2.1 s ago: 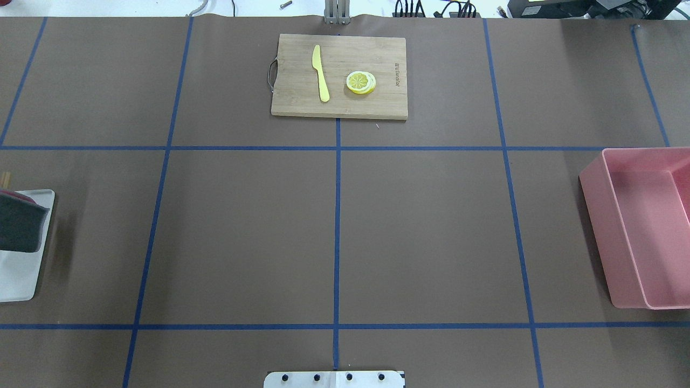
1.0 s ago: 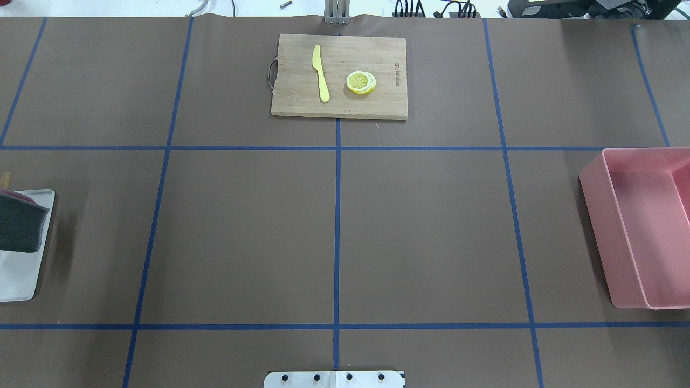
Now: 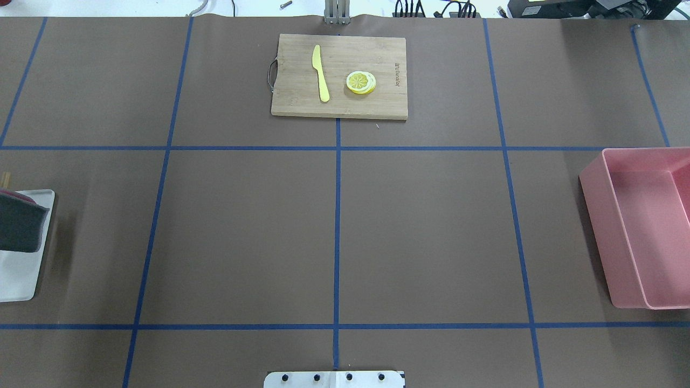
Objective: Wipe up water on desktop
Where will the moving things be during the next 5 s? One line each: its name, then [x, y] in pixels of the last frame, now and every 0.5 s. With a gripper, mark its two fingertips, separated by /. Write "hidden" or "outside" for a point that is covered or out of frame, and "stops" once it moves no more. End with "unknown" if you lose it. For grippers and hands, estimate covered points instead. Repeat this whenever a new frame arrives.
dark grey cloth: [18, 222] [18, 222] [18, 222] [19, 220] [19, 215] [19, 210] [99, 194] [207, 173] [293, 159] [312, 165] [331, 172]
robot's left gripper: outside outside outside outside outside outside [40, 157]/[41, 156] [193, 133]/[195, 132] [290, 140]/[291, 139] [331, 146]/[333, 145] [337, 150]/[338, 148]
robot's right gripper: outside outside outside outside outside outside outside [639, 177]/[664, 162] [530, 169]/[555, 153] [396, 181]/[429, 164] [344, 212]/[378, 192]

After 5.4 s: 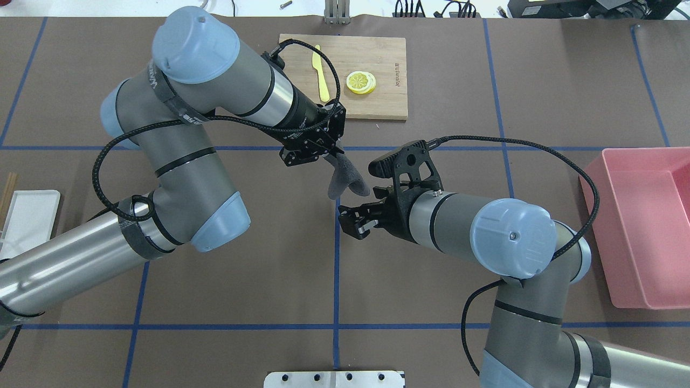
dark grey cloth: [346, 177] [349, 185] [351, 191] [348, 194] [348, 188] [370, 225] [407, 259] [502, 250] [480, 248] [395, 263] [402, 257]
robot's left gripper: [338, 154]/[340, 153] [343, 161]/[345, 160] [348, 168]/[349, 167] [349, 172]/[351, 170] [336, 179]/[357, 160] [301, 166]/[337, 128] [286, 161]/[321, 122] [273, 154]/[306, 115] [218, 138]/[250, 95] [143, 128]/[176, 92] [31, 122]/[67, 100]
robot's right gripper: [340, 211]/[373, 193] [339, 206]/[369, 190] [341, 204]/[364, 191] [349, 199]/[351, 197] [350, 200]/[352, 199] [366, 231]/[368, 231] [418, 264]/[421, 264] [514, 249]/[516, 249] [490, 241]/[492, 241] [379, 253]/[381, 253] [389, 248]/[391, 248]

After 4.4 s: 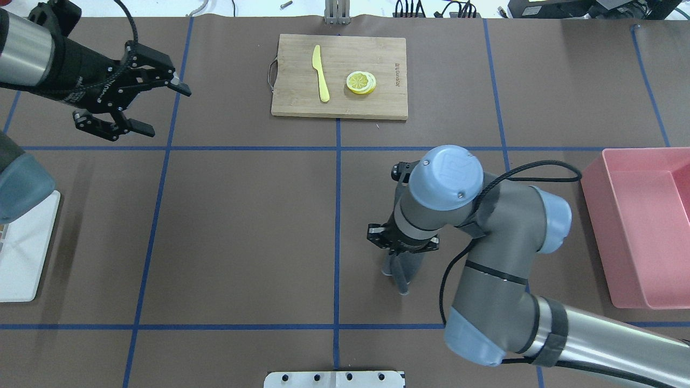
dark grey cloth: [402, 262] [385, 262] [495, 232] [470, 245] [452, 255] [477, 249] [502, 243] [524, 238] [510, 240] [495, 241] [514, 238]
robot's left gripper: [156, 130]/[189, 93] [46, 122]/[81, 97] outside outside outside outside stops
robot's right gripper: [393, 251]/[396, 251] [369, 251]/[372, 251] [508, 232]/[510, 232] [535, 226]/[537, 226] [427, 259]/[430, 259] [426, 263]/[429, 264] [522, 242]/[524, 242] [523, 241]/[525, 241] [413, 261]/[415, 261] [446, 248]/[448, 248] [542, 237]/[544, 237]

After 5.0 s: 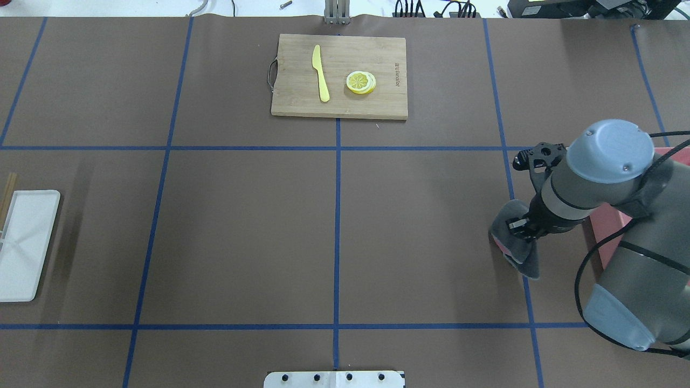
dark grey cloth: [515, 238] [477, 242] [390, 260] [493, 227] [585, 202] [663, 189] [668, 202] [651, 223] stops
robot's right gripper: [540, 237]/[543, 237] [475, 241]/[477, 241] [375, 248]/[377, 249] [461, 230]/[463, 230] [625, 189]/[627, 189] outside outside outside outside stops

